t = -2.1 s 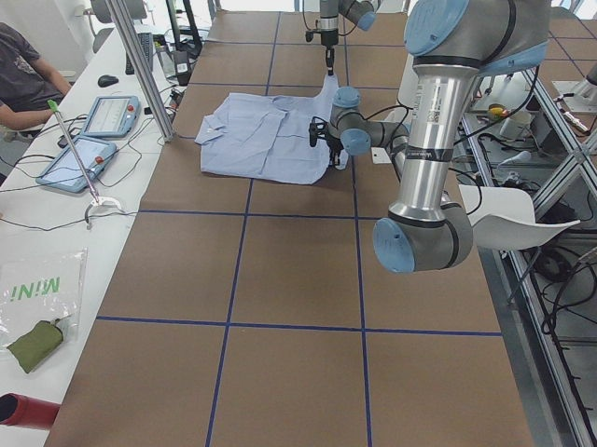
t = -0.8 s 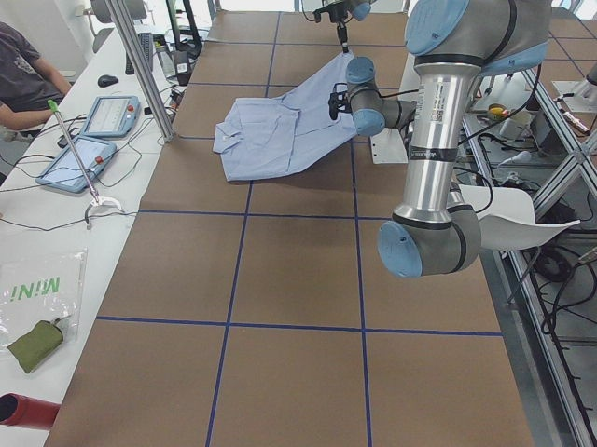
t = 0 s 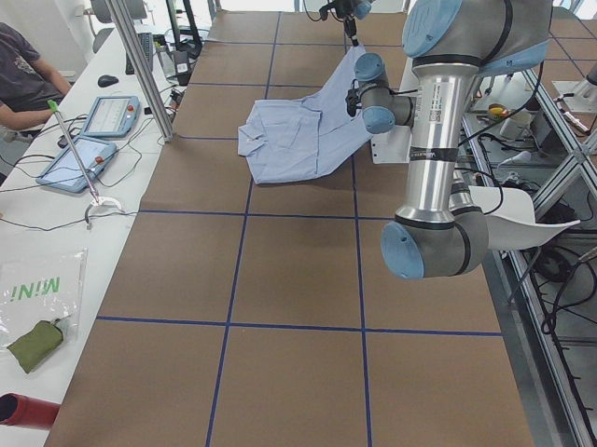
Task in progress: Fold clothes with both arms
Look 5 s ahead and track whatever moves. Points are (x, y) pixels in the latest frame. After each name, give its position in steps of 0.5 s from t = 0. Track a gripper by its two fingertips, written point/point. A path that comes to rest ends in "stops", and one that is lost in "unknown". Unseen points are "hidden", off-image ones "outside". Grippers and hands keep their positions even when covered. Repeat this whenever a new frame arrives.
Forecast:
light blue shirt: (307, 129) (302, 135) (296, 138) (290, 139) stops
robot's left gripper: (388, 124)/(388, 124) (374, 131)/(374, 130) (331, 143)/(331, 142) (297, 149)/(297, 149) (278, 166)/(278, 166) (274, 175)/(274, 175) (274, 174)/(274, 174) (273, 174)/(273, 173) (267, 179)/(266, 161) (266, 172)/(264, 150) (267, 167)/(266, 145)
robot's right gripper: (356, 46)/(356, 46) (337, 52)/(337, 52) (308, 59)/(308, 59) (284, 67)/(284, 67) (269, 75)/(270, 75) (266, 81)/(266, 81) (267, 82)/(267, 82) (267, 83)/(267, 83) (268, 80)/(272, 79) (290, 84)/(293, 83) (307, 97)/(309, 95)

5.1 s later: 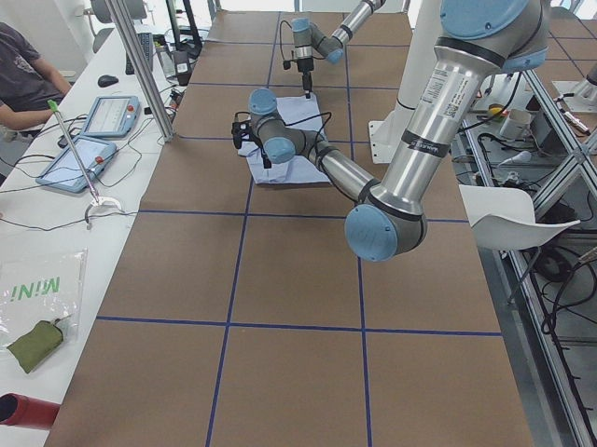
light blue shirt: (285, 140) (287, 139) (288, 138) (292, 136) (307, 130) (323, 125) (328, 123) stops
robot's left gripper: (267, 167)/(266, 145) (267, 167)/(265, 146) (267, 168)/(265, 147) (267, 168)/(265, 146) (266, 167)/(264, 146) (266, 167)/(264, 146) (279, 162)/(277, 140) (316, 161)/(310, 142) (330, 166)/(322, 149) (334, 172)/(326, 156) (336, 174)/(329, 159)
robot's right gripper: (308, 98)/(310, 95) (312, 98)/(313, 95) (313, 98)/(313, 98) (327, 92)/(327, 92) (357, 82)/(357, 82) (377, 83)/(376, 83) (357, 78)/(355, 79) (333, 61)/(331, 64) (328, 58)/(326, 61) stops

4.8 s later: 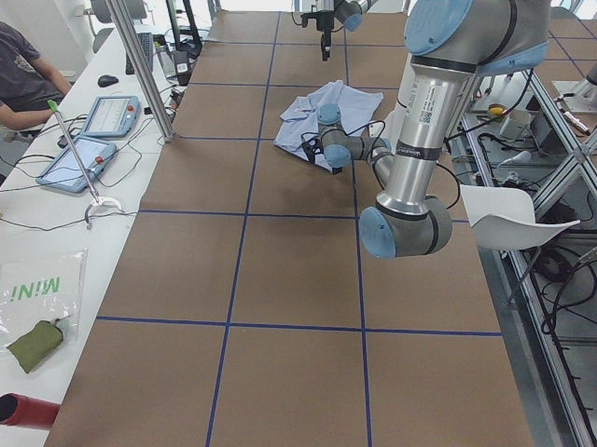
light blue shirt: (328, 123) (328, 123) (328, 122) (323, 124) (315, 127) (302, 129) (292, 130) (290, 131) stops
robot's left gripper: (336, 173)/(328, 158) (336, 174)/(329, 161) (333, 167)/(333, 165) (317, 162)/(317, 162) (285, 151)/(285, 151) (252, 144)/(252, 144) (227, 137)/(227, 137) (220, 140)/(220, 140) (218, 152)/(218, 133) (228, 173)/(229, 151) (233, 182)/(235, 159)
robot's right gripper: (328, 58)/(325, 61) (327, 58)/(325, 61) (326, 57)/(324, 60) (325, 57)/(323, 60) (321, 53)/(320, 57) (319, 49)/(318, 52) (317, 47)/(316, 51) (315, 47)/(314, 51) (305, 52)/(306, 54) (296, 72)/(296, 69) (291, 99)/(289, 87)

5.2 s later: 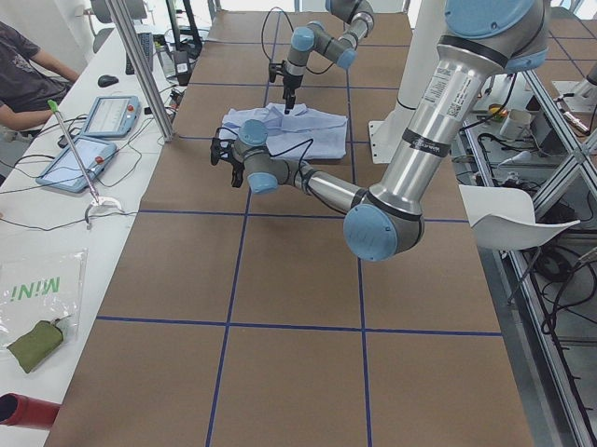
robot's left gripper: (234, 183)/(236, 161) (235, 186)/(236, 164) (234, 188)/(236, 166) (235, 188)/(236, 166) (235, 186)/(236, 164) (236, 183)/(238, 161) (236, 178)/(237, 156) (235, 175)/(237, 153) (236, 174)/(237, 152) (261, 162)/(261, 140) (309, 148)/(304, 127)
robot's right gripper: (287, 112)/(285, 99) (280, 127)/(278, 112) (278, 129)/(276, 114) (277, 130)/(276, 114) (276, 128)/(274, 112) (276, 118)/(273, 103) (280, 103)/(276, 88) (280, 96)/(276, 81) (278, 94)/(274, 80) (290, 87)/(287, 76) (306, 81)/(305, 73)

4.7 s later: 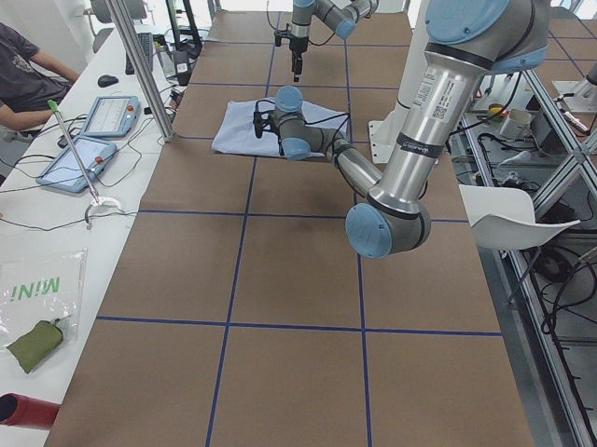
robot's left gripper: (279, 154)/(277, 132) (320, 149)/(314, 129) (336, 159)/(330, 141) (337, 158)/(331, 144) (335, 153)/(333, 150) (334, 148)/(334, 148) (334, 145)/(334, 145) stops
robot's right gripper: (296, 83)/(293, 73) (310, 83)/(309, 75) (312, 84)/(312, 76) (312, 83)/(312, 76) (312, 83)/(312, 76) (317, 89)/(319, 81) (325, 101)/(331, 92) (332, 114)/(340, 104) (334, 117)/(342, 107) (340, 121)/(348, 109) (340, 121)/(348, 110)

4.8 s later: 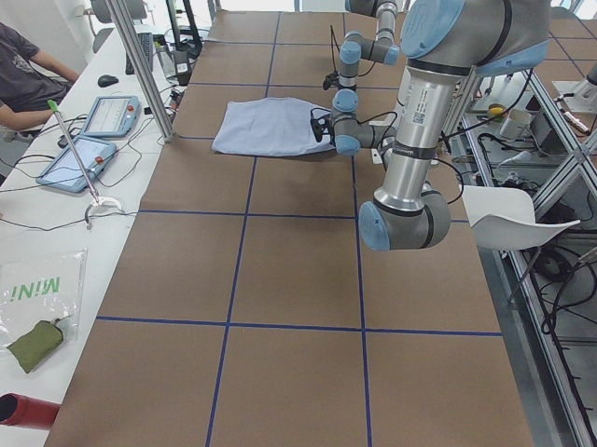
light blue shirt: (282, 128) (282, 128) (282, 128) (282, 128) (282, 128) (282, 128) (282, 128) (282, 128) (283, 127) (284, 126) (297, 128)
robot's left gripper: (333, 143)/(333, 143) (333, 143)/(333, 143) (333, 143)/(333, 143) (333, 143)/(333, 143) (333, 143)/(333, 143) (333, 144)/(333, 144) (333, 144)/(333, 144) (333, 145)/(333, 144) (333, 143)/(333, 143) (336, 130)/(336, 130) (347, 119)/(347, 119)
robot's right gripper: (341, 121)/(349, 110) (339, 121)/(347, 110) (337, 123)/(345, 113) (337, 124)/(345, 114) (337, 122)/(345, 112) (337, 122)/(345, 112) (338, 123)/(344, 116) (341, 121)/(342, 119) (339, 118)/(340, 117) (340, 114)/(340, 113) (350, 101)/(350, 101)

